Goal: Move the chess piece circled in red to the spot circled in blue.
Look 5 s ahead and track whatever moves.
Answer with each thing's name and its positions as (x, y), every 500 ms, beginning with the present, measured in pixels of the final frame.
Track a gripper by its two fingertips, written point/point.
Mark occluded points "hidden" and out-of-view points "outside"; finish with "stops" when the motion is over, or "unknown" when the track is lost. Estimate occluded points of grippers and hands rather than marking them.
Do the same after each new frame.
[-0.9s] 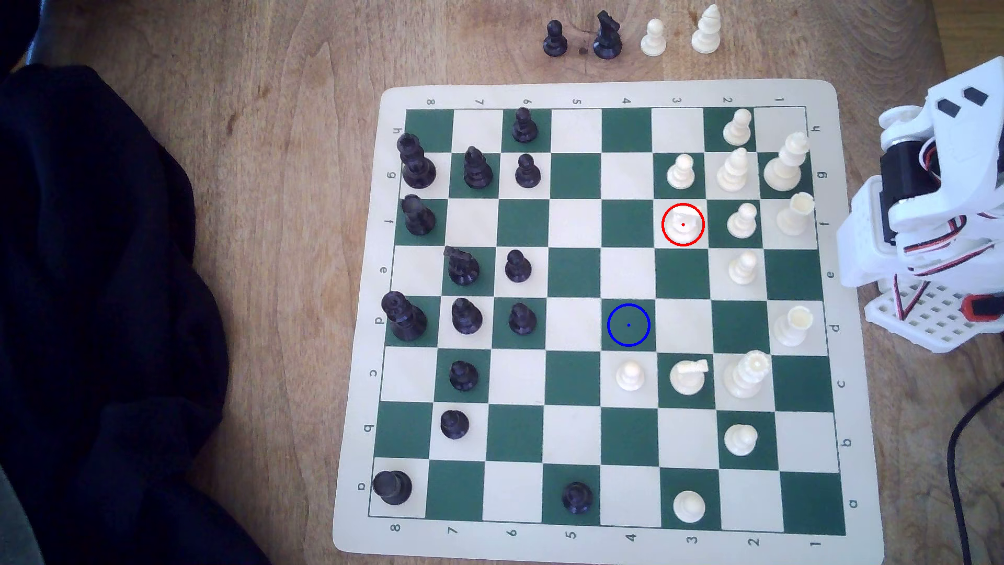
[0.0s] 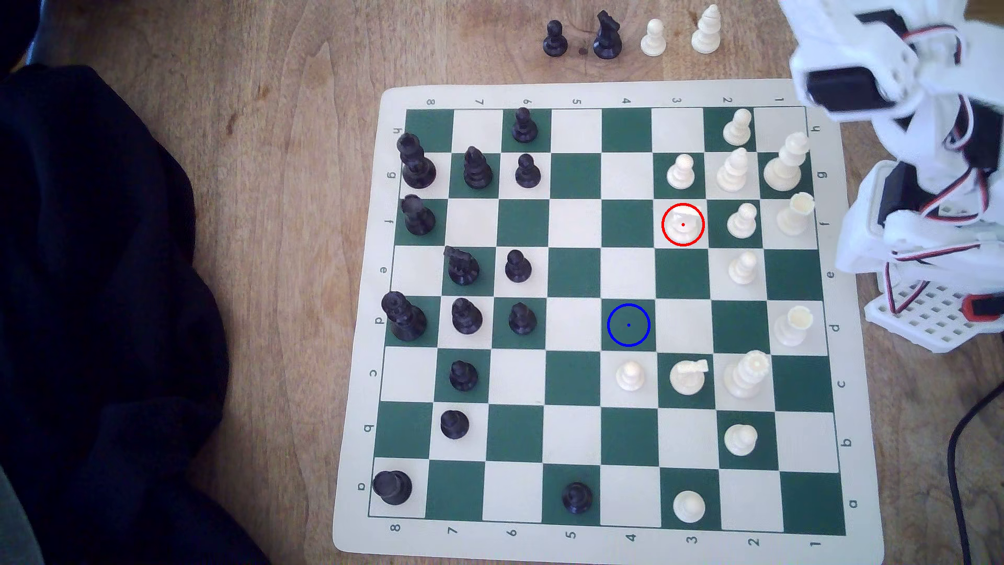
white chess knight: (682, 223) (682, 223) (682, 223) (682, 223) (682, 223) (682, 223) (682, 223) (682, 223) (682, 223) (687, 185) (651, 284)
gripper: outside (669, 49)/(670, 46) (722, 161)/(722, 146) (707, 196)/(707, 182) (685, 209)/(685, 194) (682, 209)/(683, 188) (679, 219)/(679, 198) (675, 228)/(675, 211) (684, 233)/(684, 229) (694, 199)/(694, 195) (665, 293)/(664, 288)

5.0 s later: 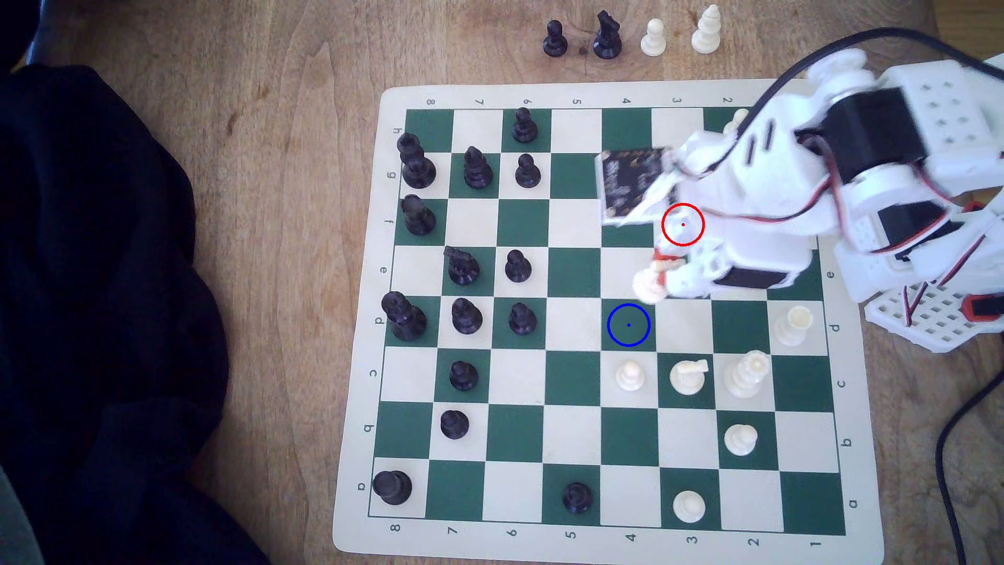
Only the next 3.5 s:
white chess knight: (651, 284) (632, 296) (622, 311) (625, 321) stops
gripper: (665, 293)/(664, 288) (641, 308)/(640, 303) (619, 322)/(618, 317) (621, 329)/(620, 325) (626, 335)/(625, 331) (627, 334)/(626, 330) (631, 337)/(626, 321) (665, 319)/(658, 295)

